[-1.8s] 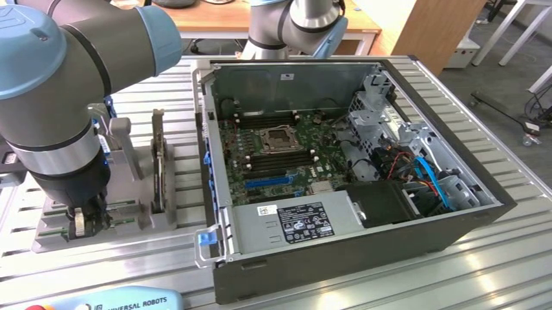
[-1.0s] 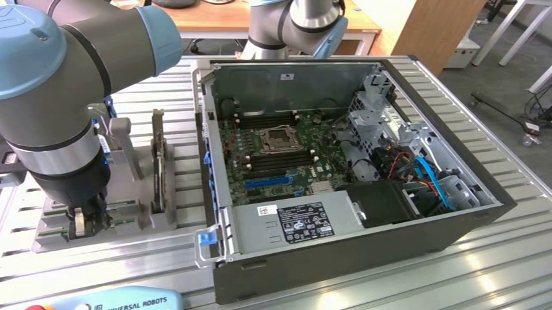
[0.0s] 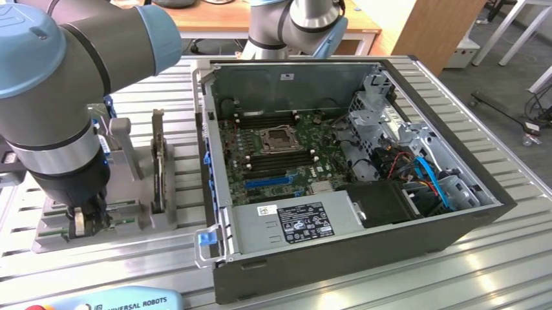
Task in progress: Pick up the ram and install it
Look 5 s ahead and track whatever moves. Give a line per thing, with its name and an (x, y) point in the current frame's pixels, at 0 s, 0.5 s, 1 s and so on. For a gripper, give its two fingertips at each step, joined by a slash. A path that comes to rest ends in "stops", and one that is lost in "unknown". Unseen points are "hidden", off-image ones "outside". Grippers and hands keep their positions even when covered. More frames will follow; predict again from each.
green RAM stick: (88, 229) (87, 228) (87, 227) (86, 226) (83, 221) (79, 217) (76, 212) (74, 208) (71, 203) (69, 199) (65, 194)
gripper: (101, 224)/(101, 225) (101, 224)/(101, 224) (100, 222)/(100, 223) (99, 219)/(98, 220) (97, 216)/(97, 217) (95, 212)/(95, 212) (92, 207)/(92, 208) (90, 202)/(90, 203) (88, 197)/(88, 198) (86, 192)/(86, 193) (83, 187)/(83, 188)

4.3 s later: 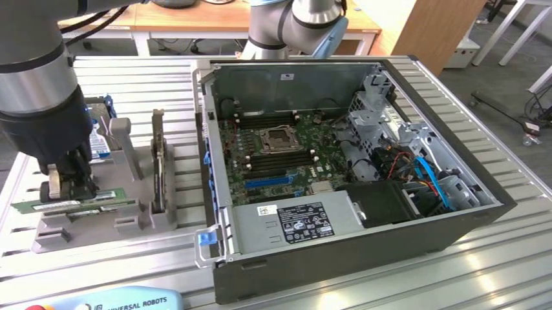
green RAM stick: (70, 201) (67, 196) (63, 191) (60, 186) (56, 181) (53, 175) (50, 170) (47, 164) (43, 159) (39, 153) (35, 148)
gripper: (87, 194)/(87, 195) (84, 189)/(84, 190) (82, 184)/(82, 185) (79, 179)/(79, 180) (76, 173)/(76, 174) (74, 168)/(74, 169) (71, 162)/(71, 163) (69, 157)/(69, 158) (66, 151)/(66, 152) (63, 145)/(62, 146) (59, 138)/(59, 139)

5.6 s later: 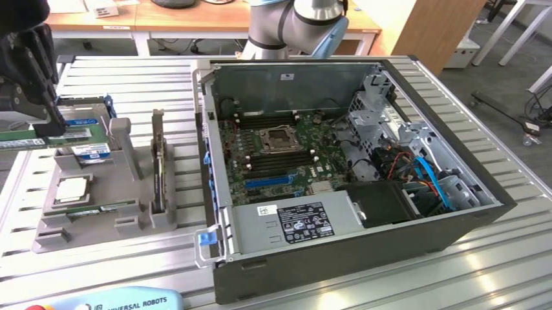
green RAM stick: (30, 139) (28, 135) (28, 133) (40, 132) (52, 131) (65, 130) (77, 129) (89, 128) (106, 127) (118, 126) (130, 126)
gripper: (55, 130)/(54, 131) (51, 124)/(51, 125) (51, 124)/(51, 125) (57, 123)/(57, 124) (71, 122)/(71, 123) (86, 122)/(86, 122) (101, 121)/(101, 121) (115, 120)/(115, 121) (129, 119)/(128, 120) (140, 118)/(140, 119) (153, 117)/(153, 118)

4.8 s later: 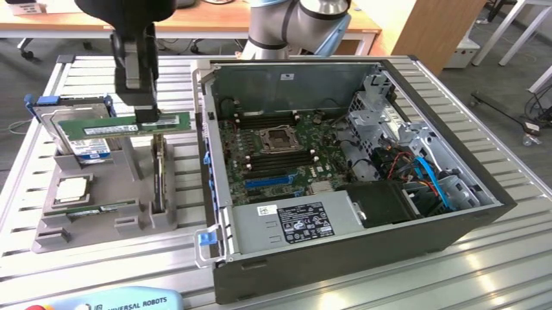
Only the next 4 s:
green RAM stick: (125, 126) (139, 125) (156, 124) (172, 123) (188, 122) (202, 121) (217, 120) (235, 118) (249, 117)
gripper: (147, 118)/(147, 119) (162, 117)/(162, 118) (176, 116)/(176, 117) (191, 115)/(191, 116) (207, 114)/(207, 115) (222, 113)/(223, 114) (238, 112)/(238, 113) (253, 111)/(253, 112) (268, 110)/(268, 111)

